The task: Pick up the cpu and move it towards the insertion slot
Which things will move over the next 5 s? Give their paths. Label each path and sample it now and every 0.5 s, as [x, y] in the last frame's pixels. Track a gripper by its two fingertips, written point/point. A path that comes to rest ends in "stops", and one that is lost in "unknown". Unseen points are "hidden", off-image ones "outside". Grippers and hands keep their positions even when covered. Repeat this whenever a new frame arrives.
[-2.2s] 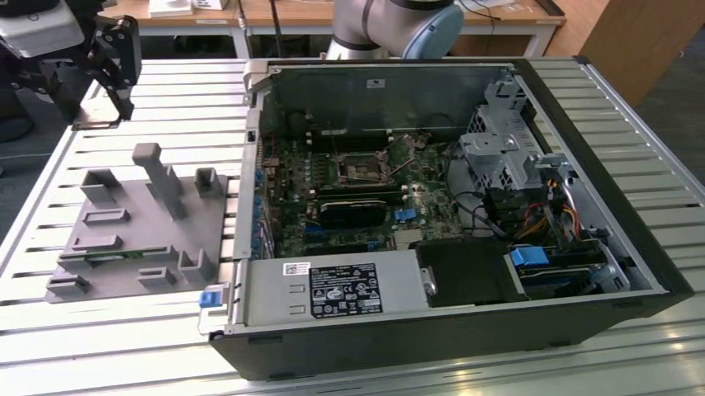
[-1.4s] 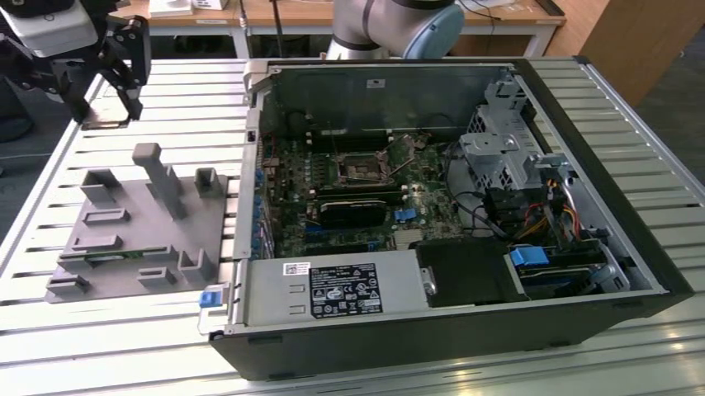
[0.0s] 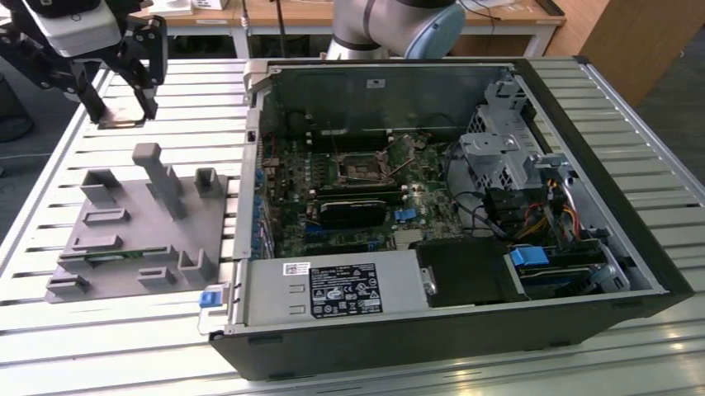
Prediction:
square silver CPU: [122, 112] [128, 112] [134, 112] [140, 112] [145, 112] [150, 112] [155, 112] [161, 111] [167, 111] [174, 111] [179, 111]
gripper: [148, 112]/[103, 114] [154, 112]/[109, 114] [159, 112]/[114, 114] [164, 112]/[120, 114] [170, 111]/[125, 113] [175, 111]/[131, 113] [180, 111]/[136, 113] [185, 111]/[141, 113] [191, 111]/[147, 113] [197, 111]/[154, 113] [203, 110]/[159, 112]

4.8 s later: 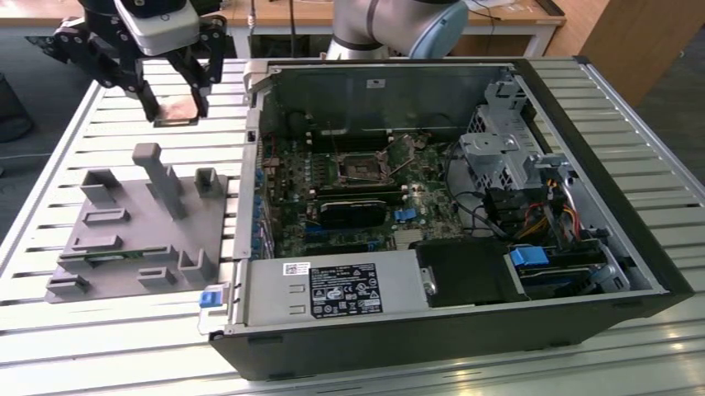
square silver CPU: [177, 111] [182, 110] [188, 110] [194, 110] [200, 109] [206, 109] [213, 109] [220, 109] [226, 109] [231, 108] [238, 107]
gripper: [201, 110]/[157, 112] [206, 110]/[163, 112] [212, 110]/[168, 112] [217, 110]/[174, 112] [222, 110]/[179, 112] [229, 110]/[186, 112] [235, 109]/[193, 111] [242, 109]/[200, 111] [248, 109]/[206, 111] [254, 109]/[212, 110] [259, 108]/[218, 110]

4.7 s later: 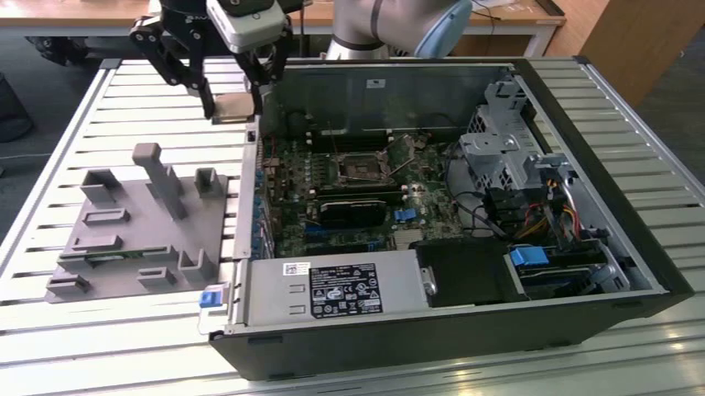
square silver CPU: [235, 108] [241, 106] [249, 104] [259, 102] [272, 101] [284, 99] [294, 98] [302, 97] [310, 96] [316, 93] [322, 89]
gripper: [256, 108]/[214, 110] [262, 107]/[220, 109] [270, 105]/[229, 107] [280, 103]/[239, 104] [292, 101]/[252, 102] [304, 100]/[264, 101] [314, 99]/[274, 100] [322, 98]/[283, 99] [329, 97]/[290, 98] [336, 95]/[298, 96] [342, 91]/[304, 93]

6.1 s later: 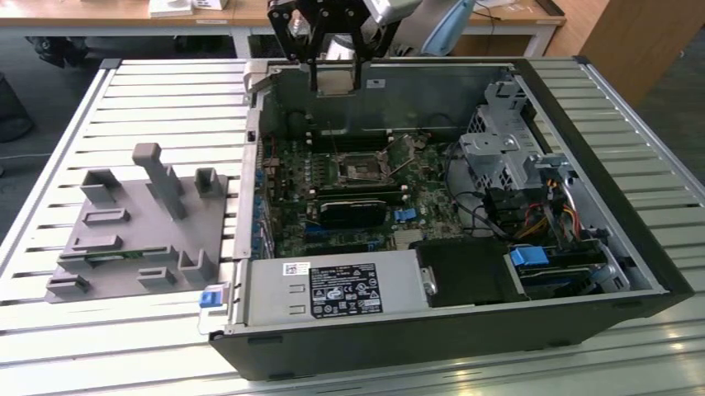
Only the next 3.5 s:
square silver CPU: [335, 82] [342, 81] [349, 79] [356, 78] [360, 76] [364, 75] [368, 75] [371, 74]
gripper: [353, 84]/[316, 85] [359, 82]/[323, 83] [365, 80]/[330, 81] [373, 79]/[338, 80] [377, 79]/[342, 79] [380, 78]/[345, 78] [385, 77]/[351, 77] [389, 76]/[354, 76]

